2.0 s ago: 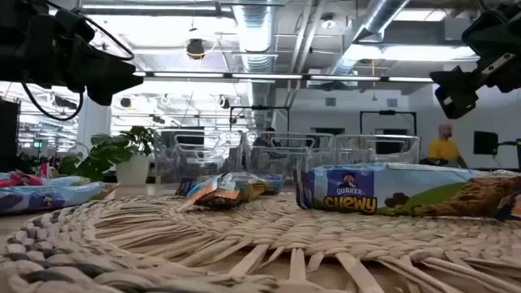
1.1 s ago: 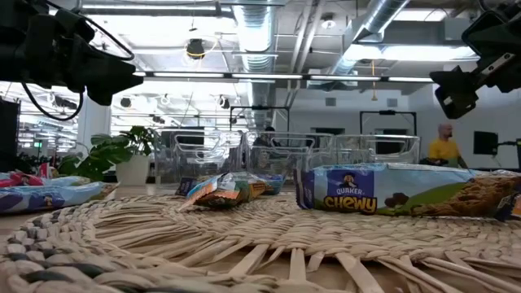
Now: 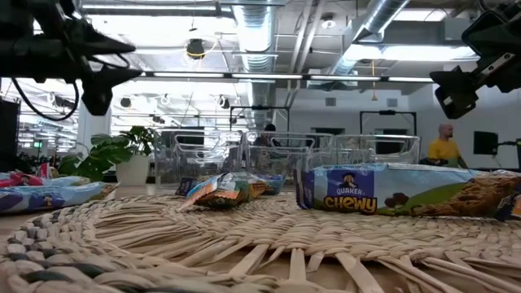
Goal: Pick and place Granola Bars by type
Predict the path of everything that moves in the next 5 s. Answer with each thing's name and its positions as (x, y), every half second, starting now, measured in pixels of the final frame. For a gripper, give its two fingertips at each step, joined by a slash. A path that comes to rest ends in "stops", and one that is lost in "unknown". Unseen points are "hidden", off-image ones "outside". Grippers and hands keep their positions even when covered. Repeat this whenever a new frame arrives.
blue granola bar with red ends: (23, 177) (23, 177) (23, 177) (23, 177) (23, 177) (23, 177) (23, 177) (23, 177) (44, 178) (80, 178) (116, 178)
blue granola bar with red ends: (50, 185) (50, 185) (50, 185) (50, 185) (50, 185) (50, 185) (50, 185) (50, 185) (63, 185) (84, 186) (104, 186)
robot's left gripper: (142, 70)/(135, 50) (133, 69)/(119, 52) (136, 115)/(127, 106) (145, 107)/(135, 107) (93, 135)/(67, 141) (52, 143)/(18, 146) (58, 168)/(25, 175) (50, 177)/(24, 182) (47, 180)/(35, 183) (96, 186)/(88, 189) (134, 183)/(130, 185)

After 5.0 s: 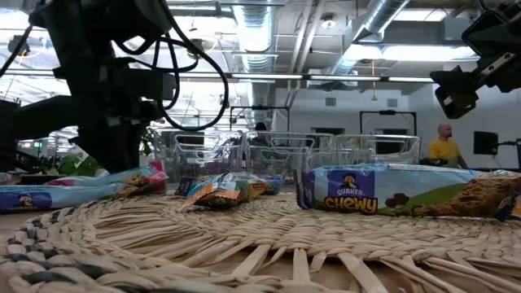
blue granola bar with red ends: (116, 178) (190, 152) (253, 84) (263, 51) (212, 85) (208, 98) (209, 110) (199, 181) stops
robot's left gripper: (134, 183)/(130, 185) (186, 164)/(186, 165) (274, 71)/(276, 70) (278, 40)/(280, 39) (217, 84)/(219, 86) (215, 98)/(216, 100) (216, 105)/(219, 109) (231, 104)/(239, 109) (281, 79)/(282, 71) (223, 133)/(212, 125) (134, 153)/(117, 148)

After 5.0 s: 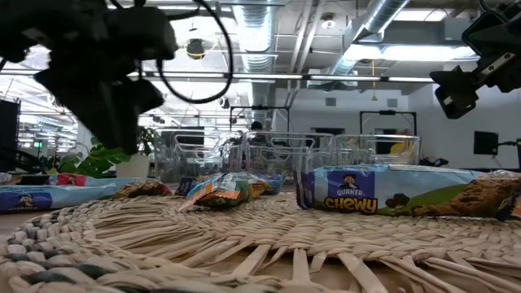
blue granola bar with red ends: (111, 186) (111, 186) (117, 184) (123, 183) (177, 151) (236, 91) (234, 78) (217, 109) (210, 147) (201, 173) (199, 178)
robot's left gripper: (134, 153)/(117, 148) (97, 168)/(83, 169) (86, 196)/(73, 198) (93, 195)/(89, 196) (163, 163)/(160, 162) (248, 84)/(250, 83) (215, 85)/(218, 87) (209, 101)/(211, 104) (202, 103)/(210, 111) (216, 110)/(223, 117) (255, 98)/(252, 94)

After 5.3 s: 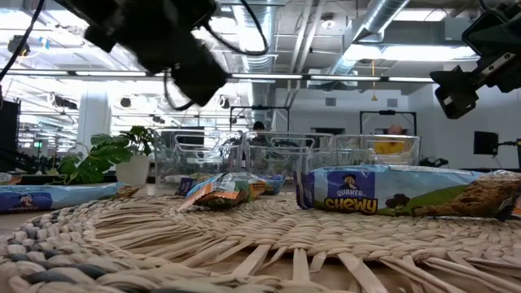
granola bar with orange ends: (4, 179) (4, 179) (4, 179) (4, 179) (4, 179) (4, 179) (4, 179) (4, 179) (4, 179) (5, 173) (15, 157)
robot's left gripper: (225, 83)/(207, 63) (119, 152)/(104, 136) (9, 130)/outside outside outside outside outside outside outside outside outside

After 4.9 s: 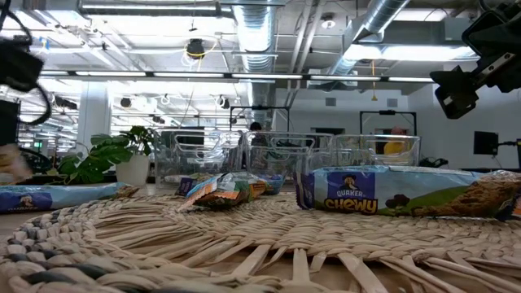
granola bar with orange ends: (7, 162) (82, 130) (162, 94) (206, 77) (232, 73) (258, 79) (280, 99) (275, 135) (268, 159) (271, 169) (273, 177)
granola bar with white and green wrapper: (3, 179) (16, 179) stops
robot's left gripper: outside (84, 139)/(87, 138) (179, 92)/(182, 90) (217, 72)/(220, 70) (238, 72)/(241, 71) (266, 71)/(268, 70) (286, 107)/(288, 109) (276, 125)/(278, 128) (274, 125)/(279, 130) (302, 77)/(307, 81) (303, 34)/(296, 27)

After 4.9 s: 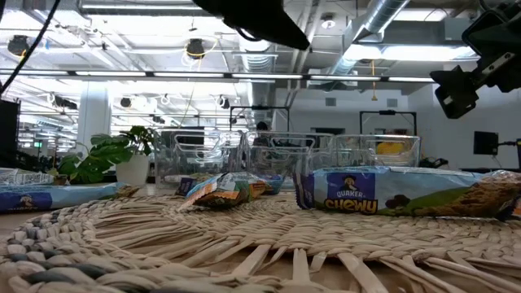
granola bar with white and green wrapper: (16, 179) (16, 179) (16, 179) (16, 179) (17, 180) (17, 180) (19, 180) (31, 176) (58, 168) (41, 181) (42, 183)
robot's left gripper: (309, 46)/(305, 43) outside (131, 97)/(111, 85) (28, 110)/outside outside outside outside outside (56, 168)/(56, 168) (27, 184)/(22, 186) (50, 178)/(42, 183)

